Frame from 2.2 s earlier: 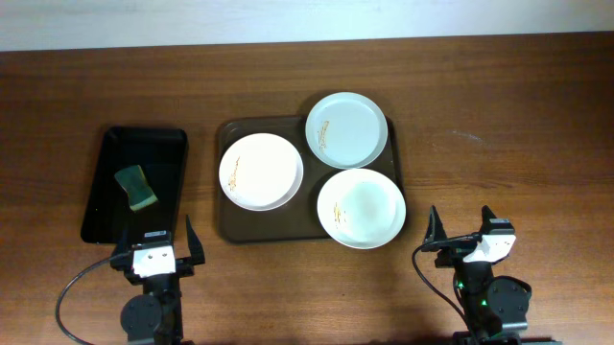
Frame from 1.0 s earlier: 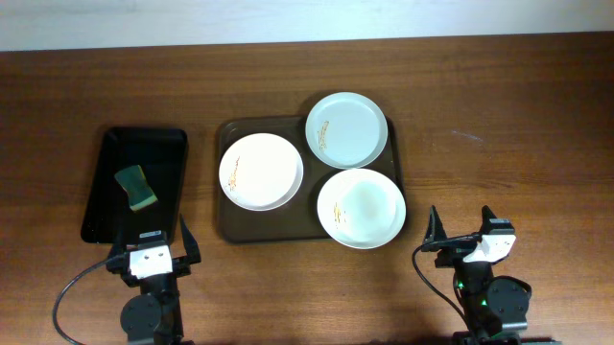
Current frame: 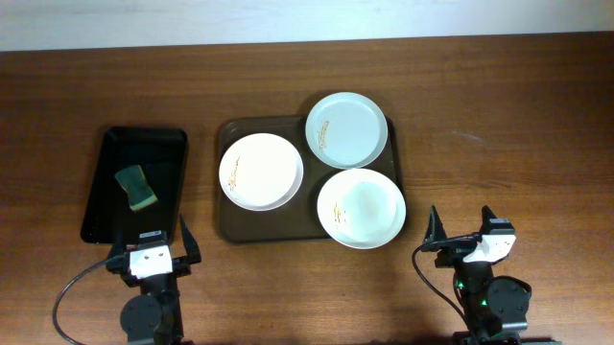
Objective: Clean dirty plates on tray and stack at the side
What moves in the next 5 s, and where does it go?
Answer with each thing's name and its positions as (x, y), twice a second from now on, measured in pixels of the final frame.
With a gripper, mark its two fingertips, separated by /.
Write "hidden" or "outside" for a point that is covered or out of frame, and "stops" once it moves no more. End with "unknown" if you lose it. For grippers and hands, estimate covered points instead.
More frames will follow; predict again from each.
robot's left gripper: (125, 228)/(179, 217) (125, 228)/(179, 217) (125, 228)/(179, 217) (125, 228)/(179, 217) (125, 228)/(179, 217) (125, 228)/(179, 217) (125, 228)/(179, 217) (123, 228)/(177, 218) (127, 222)/(182, 215) (143, 213)/(198, 213) (133, 154)/(191, 155)
robot's right gripper: (434, 208)/(482, 208) (434, 208)/(482, 208) (434, 208)/(482, 208) (434, 208)/(482, 208) (434, 208)/(482, 208) (434, 208)/(482, 208) (434, 208)/(482, 208) (434, 208)/(482, 208) (423, 210)/(471, 201) (433, 175)/(485, 166) (423, 127)/(473, 124)

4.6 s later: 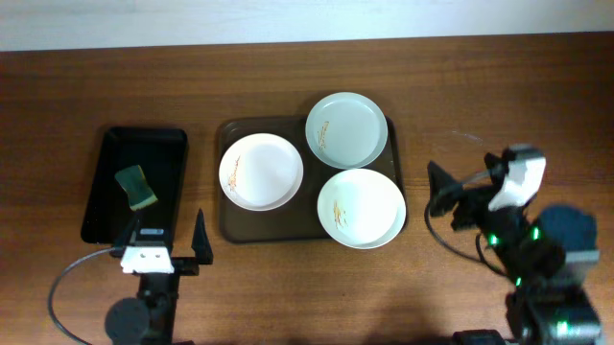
green and yellow sponge: (136, 188) (136, 188) (136, 188) (136, 188) (136, 188) (136, 188) (136, 188) (136, 188) (137, 189) (141, 185) (164, 172)
robot's left gripper: (141, 211)/(197, 211) (137, 139)/(193, 139) (156, 130)/(205, 126) (111, 142)/(164, 129) (121, 160)/(167, 145) (115, 156)/(162, 141) (128, 163)/(155, 154) (123, 202)/(142, 190) (122, 200)/(147, 184) (138, 191)/(138, 191) (161, 164)/(161, 164)
robot's right gripper: (431, 161)/(483, 154) (422, 127)/(473, 125) (407, 109)/(453, 105) (309, 139)/(341, 142) (292, 168)/(312, 170) (286, 168)/(302, 168) (296, 168)/(297, 168) stops

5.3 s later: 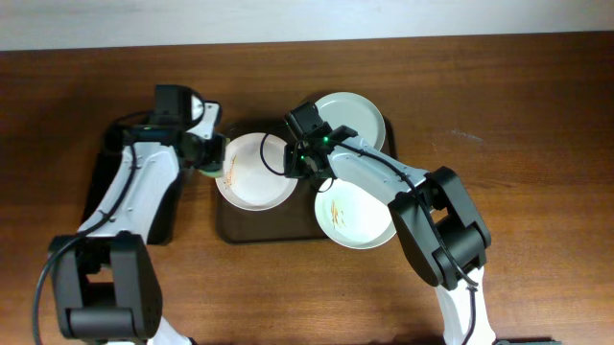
green and yellow sponge: (211, 166) (230, 179) (233, 167) (231, 173) (229, 180) (226, 179) (262, 183) (249, 162) (236, 141) (225, 125) (225, 125)
pale pink plate: (257, 172) (256, 172) (255, 165) (255, 171) (255, 177) (254, 177) (255, 177) (270, 169) (285, 161) (299, 147) (304, 123)
robot's left gripper: (217, 155)/(217, 155) (234, 176)/(234, 176) (235, 158)/(235, 158) (244, 169)/(244, 169) (232, 175)/(232, 175) (231, 175)/(231, 175) (269, 182)/(269, 182) (231, 169)/(231, 169) (218, 119)/(218, 119) (228, 121)/(228, 121) (228, 121)/(228, 121)
robot's right gripper: (295, 169)/(295, 169) (294, 169)/(295, 169) (293, 169)/(294, 169) (293, 170)/(294, 170) (292, 170)/(293, 170) (292, 171)/(293, 171) (293, 171)/(294, 171) (292, 172)/(293, 172) (301, 168)/(301, 168) (340, 142)/(340, 142) (339, 129)/(339, 129)

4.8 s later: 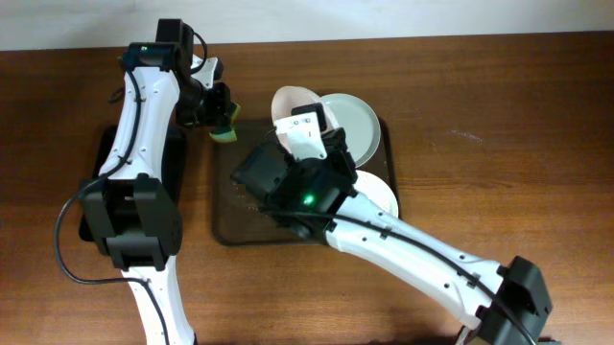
green and yellow sponge: (225, 125) (225, 125) (236, 122) (236, 122) (236, 122) (236, 122) (236, 122) (235, 125) (233, 137) (237, 156) (271, 183)
pale pink plate: (305, 125) (303, 120) (485, 127) (478, 145) (473, 159) stops
greenish white plate: (354, 210) (354, 210) (354, 210) (354, 210) (354, 210) (354, 210) (286, 211) (269, 192) (269, 186) stops
robot's left gripper: (228, 121)/(228, 121) (228, 121)/(228, 121) (239, 118)/(239, 118) (238, 118)/(238, 118) (238, 117)/(238, 117) (238, 117)/(238, 117) (238, 117)/(238, 117) (238, 118)/(238, 118) (238, 121)/(238, 121) (243, 155)/(243, 155) (277, 182)/(277, 182)
robot's right gripper: (342, 132)/(342, 132) (342, 128)/(342, 128) (532, 144)/(532, 144) (500, 166)/(525, 183) (409, 179)/(433, 187) (382, 203)/(396, 204) (328, 209)/(329, 209) (304, 185)/(327, 190) (310, 190)/(312, 190) stops

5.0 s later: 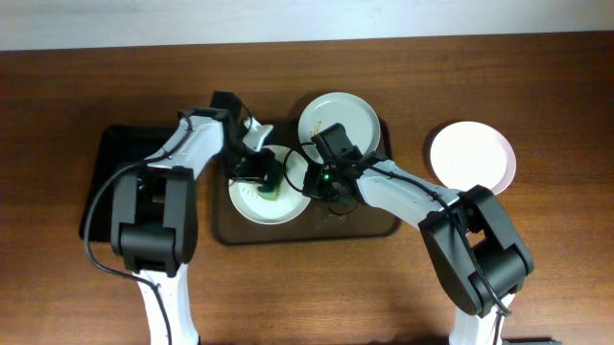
green and yellow sponge: (271, 183) (237, 177) (243, 180) (250, 184) (251, 185) (247, 181) (267, 178) (260, 150) (244, 134) stops
greenish white plate: (271, 184) (265, 184) (265, 186) (266, 188) (267, 188) (269, 182) (271, 179) (276, 188) (318, 182) (333, 146) (345, 153)
robot's left gripper: (277, 182)/(277, 182) (237, 178)/(237, 178) (281, 159)/(281, 159) (253, 180)/(253, 180) (240, 192)/(240, 192) (270, 171)/(270, 171) (259, 172)/(259, 172) (257, 132)/(257, 132) (247, 132)/(247, 132) stops
robot's right gripper: (311, 190)/(311, 190) (306, 189)/(306, 189) (311, 188)/(311, 188) (308, 190)/(309, 190) (307, 190)/(308, 190) (310, 188)/(310, 188) (311, 188)/(311, 188) (310, 189)/(310, 189) (358, 181)/(358, 181) (378, 141)/(378, 141) (399, 152)/(399, 152)

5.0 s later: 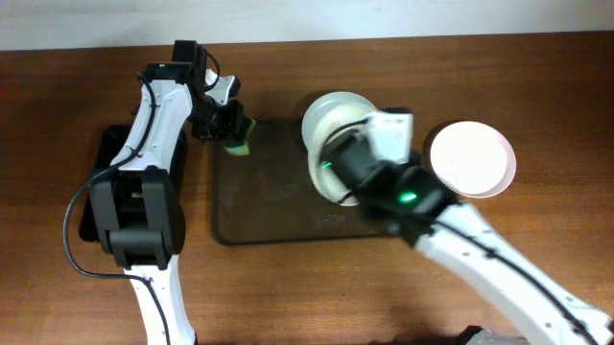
green and yellow sponge: (240, 137) (239, 137) (239, 137) (242, 138) (245, 138) (245, 139) (250, 143) (273, 159) (280, 167) (261, 166) (263, 196)
greenish white plate: (345, 153) (485, 149) (472, 158) stops
pale blue plate: (342, 130) (342, 130) (342, 130) (341, 151) (335, 167) (313, 164) (295, 160) (293, 154) (293, 156) (289, 165) (291, 173)
robot's left gripper: (244, 135)/(244, 135) (243, 136)/(243, 136) (242, 136)/(242, 136) (246, 136)/(246, 136) (248, 136)/(248, 136) (248, 137)/(248, 137) (248, 140)/(248, 140) (278, 157)/(278, 157) (288, 161)/(288, 161) (261, 173)/(261, 173) (272, 198)/(272, 198)
robot's right gripper: (399, 152)/(399, 152) (530, 168)/(530, 168) (475, 133)/(494, 147) (375, 149)/(389, 152) (372, 184)/(372, 184) (354, 171)/(363, 169) (330, 164)/(331, 164) stops

